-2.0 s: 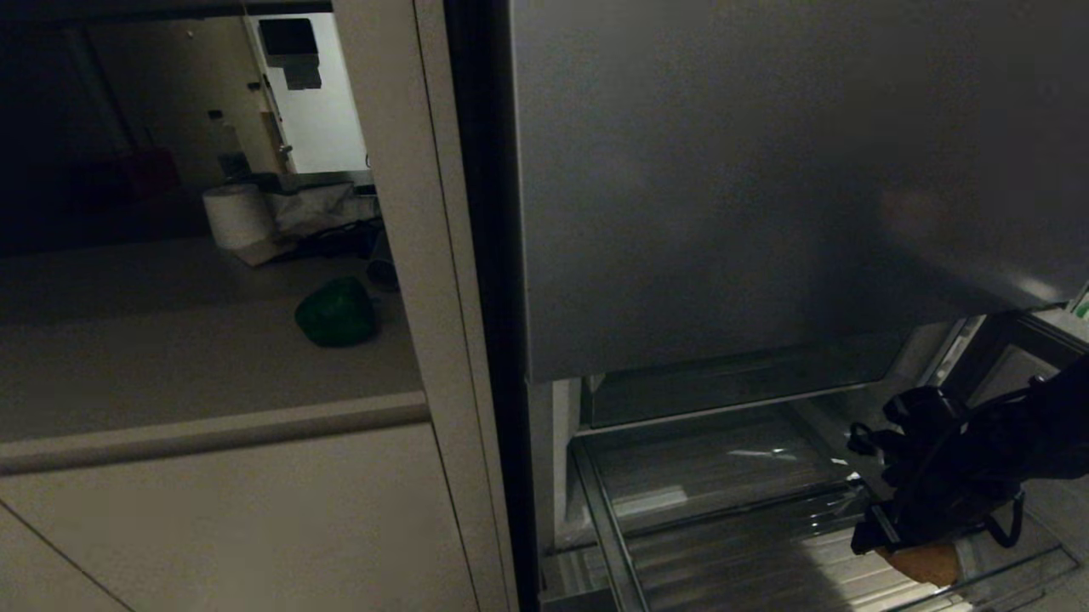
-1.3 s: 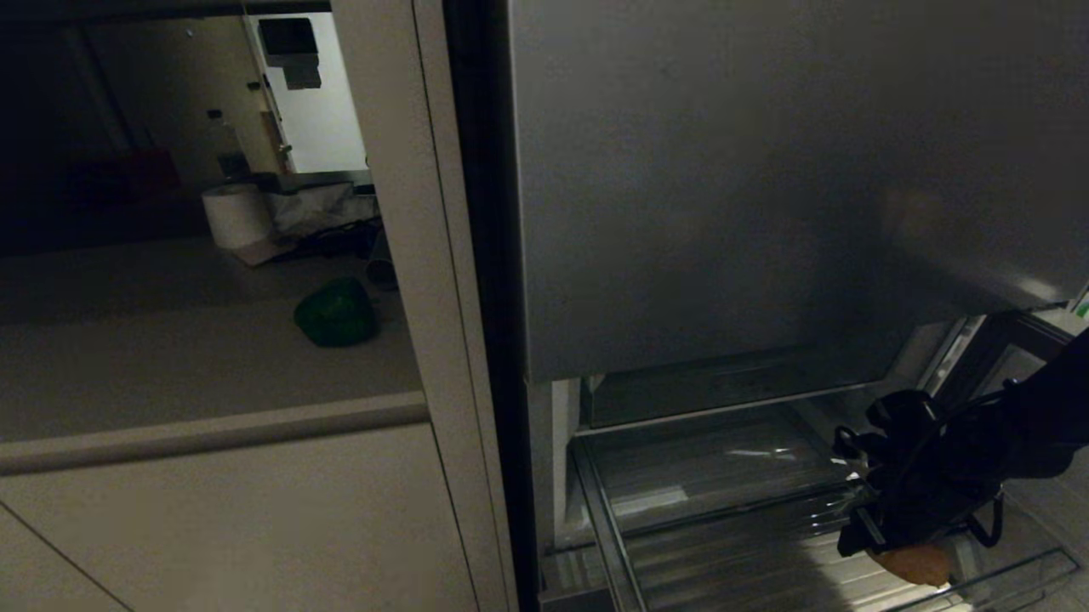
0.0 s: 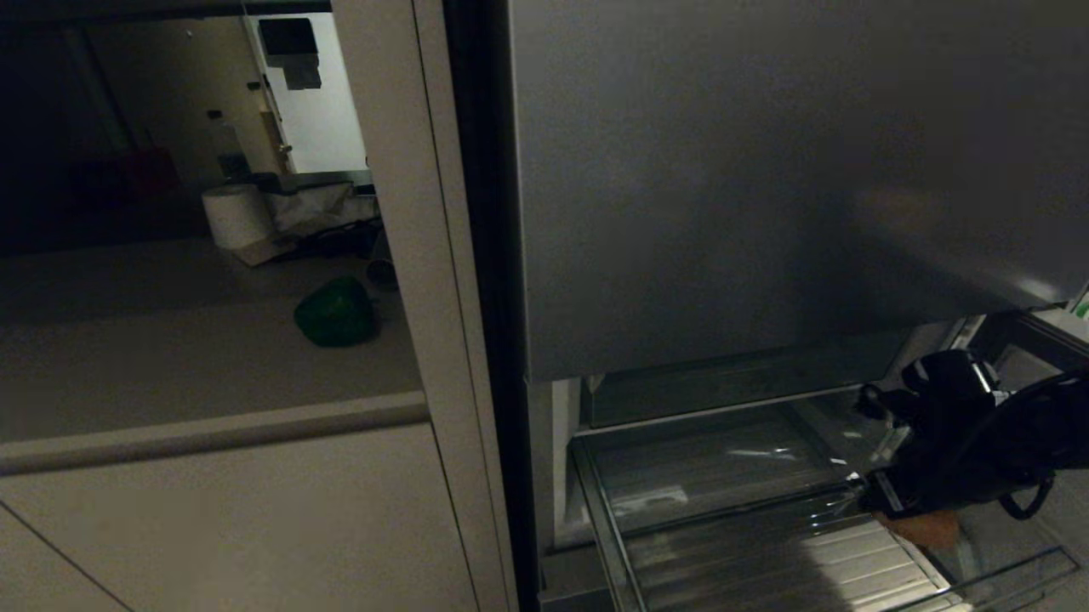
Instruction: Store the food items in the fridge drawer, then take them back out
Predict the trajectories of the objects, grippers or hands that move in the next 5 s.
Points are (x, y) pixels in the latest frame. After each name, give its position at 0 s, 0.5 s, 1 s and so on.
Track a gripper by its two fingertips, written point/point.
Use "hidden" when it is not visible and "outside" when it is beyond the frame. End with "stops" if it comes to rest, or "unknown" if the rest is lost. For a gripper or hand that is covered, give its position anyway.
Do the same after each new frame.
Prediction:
brown potato: (922, 525) (943, 503) (964, 481) hidden hidden hidden hidden hidden hidden hidden hidden
clear plastic fridge drawer: (796, 541) (796, 541) (796, 541) (796, 541) (796, 541) (796, 541) (796, 541) (796, 541) (796, 541) (805, 544) (863, 557)
gray fridge door: (1045, 476) (1045, 476) (1045, 476) (1045, 476) (1045, 476) (1045, 476) (1045, 476) (1045, 476) (1044, 476) (1049, 484) (1081, 527)
robot's right gripper: (865, 503)/(916, 494) (858, 465)/(913, 456) (912, 477)/(978, 466) (1087, 481)/outside outside outside outside stops

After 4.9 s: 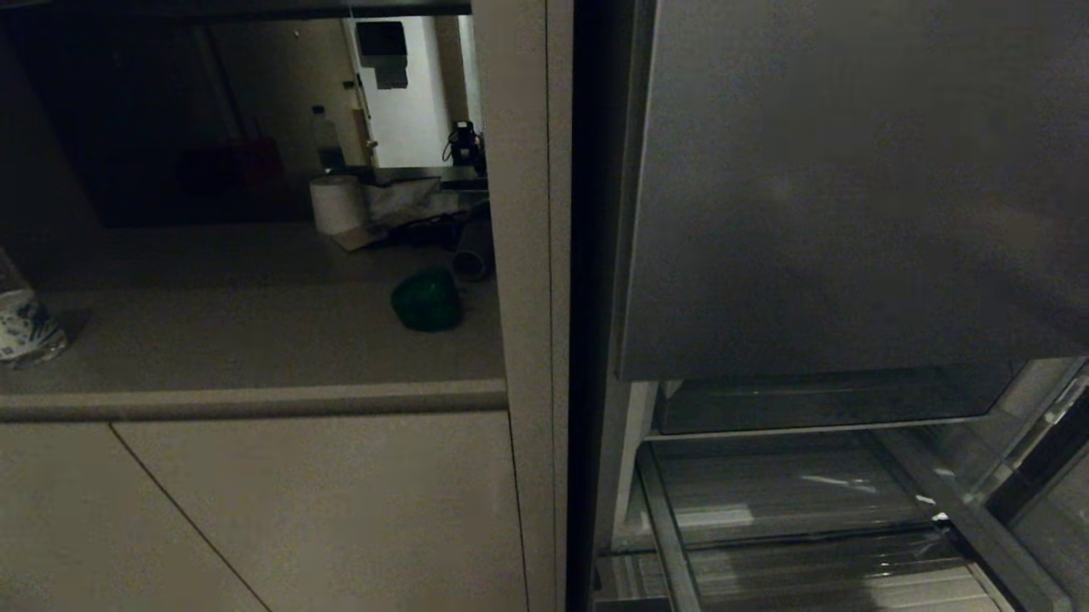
brown potato: hidden hidden hidden hidden hidden hidden (967, 462) (737, 356) (662, 294) (604, 290) (585, 293)
clear plastic fridge drawer: (858, 558) (901, 556) (944, 554) (983, 553) (1006, 555) (1029, 556) (1046, 558) stops
robot's right gripper: outside outside outside outside outside outside (931, 461)/(935, 400) (686, 334)/(737, 299) (625, 298)/(681, 275) (567, 291)/(619, 273) (553, 293)/(602, 276)

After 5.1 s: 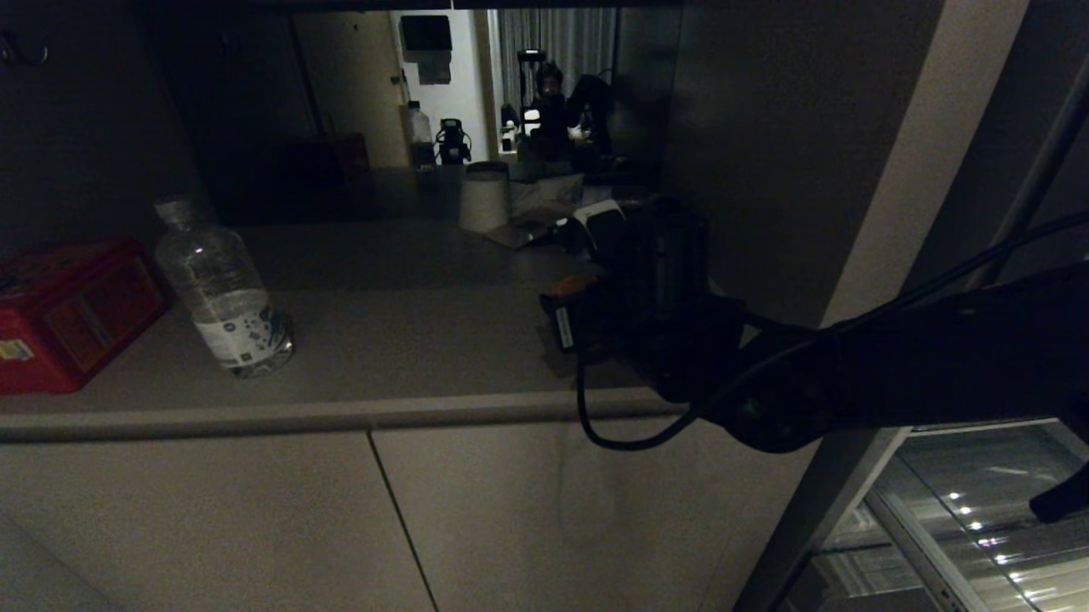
brown potato: (580, 294) (580, 294) (580, 294) (580, 294) (580, 294) (580, 294) (580, 294) (580, 294) (580, 294) (503, 303) (375, 317)
clear plastic fridge drawer: (1046, 558) (1046, 558) (1046, 558) (1046, 558) (1046, 558) (1046, 558) (1046, 558) (1046, 558) (1046, 558) (972, 523) (848, 466)
robot's right gripper: (550, 294)/(600, 277) (542, 298)/(605, 277) (545, 283)/(621, 262) (623, 250)/(661, 240) (766, 304)/(768, 303) (968, 363)/(971, 362) outside outside outside outside outside

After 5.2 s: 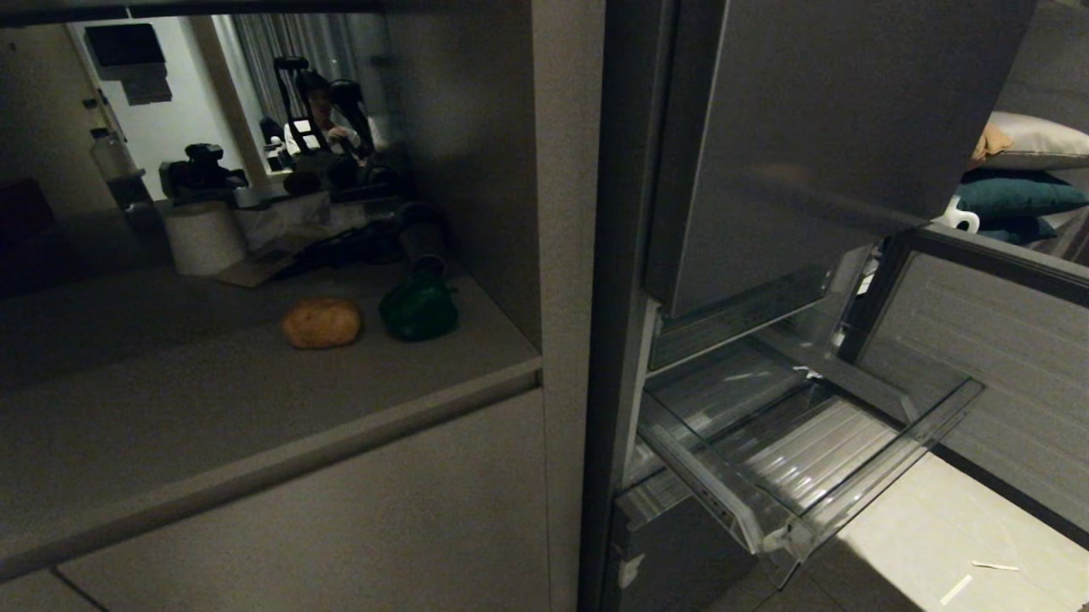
clear plastic fridge drawer: (798, 444) (798, 444) (798, 444) (787, 437) (757, 413) (725, 384) (718, 376) stops
robot's right gripper: outside (1031, 572)/(1032, 573) (956, 549)/(958, 550) (898, 496)/(899, 497) (832, 425)/(833, 426) (767, 373)/(768, 373) (756, 373)/(757, 374) (846, 370)/(847, 370) outside (989, 97)/(990, 99) outside

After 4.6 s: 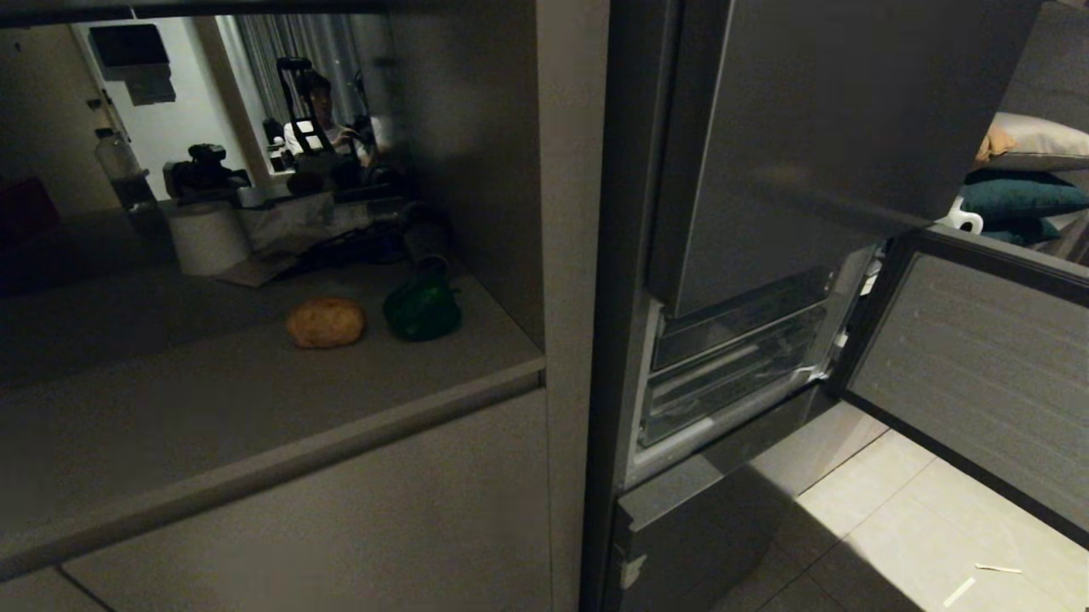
gray fridge door: (997, 377) (997, 377) (997, 377) (997, 377) (996, 388) (992, 407) (985, 424) (978, 436) (971, 443) (943, 451) (883, 447)
robot's right gripper: outside outside outside outside outside outside outside outside outside outside (965, 441)/(965, 442)

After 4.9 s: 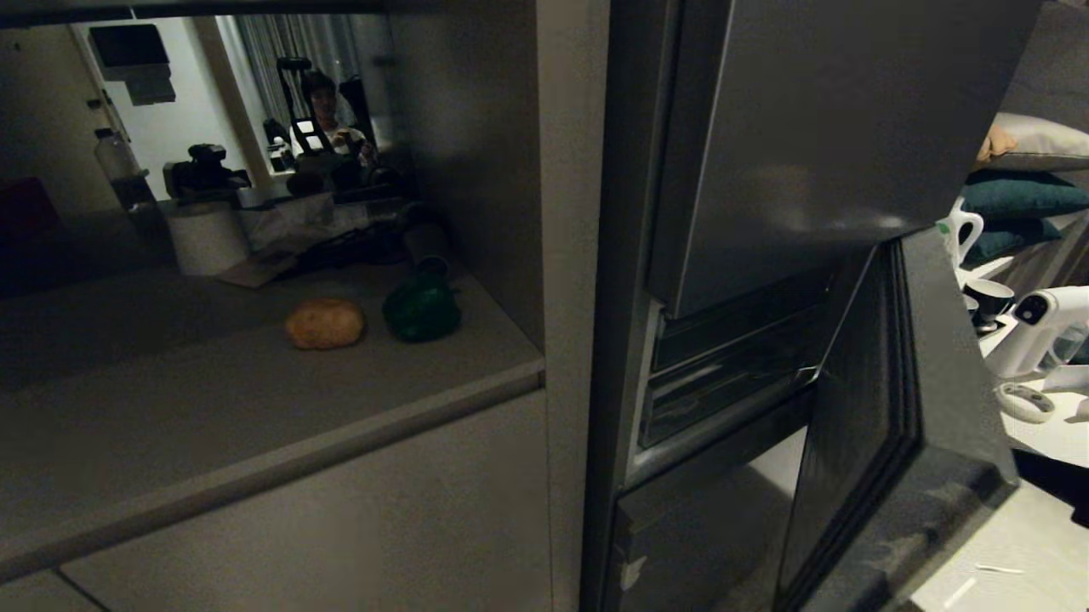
gray fridge door: (890, 452) (835, 411) (779, 369) stops
robot's right gripper: (986, 450)/(987, 451) (859, 368)/(860, 368) (786, 337)/(787, 338) (827, 356)/(828, 356) (980, 416)/(981, 416) outside outside outside stops

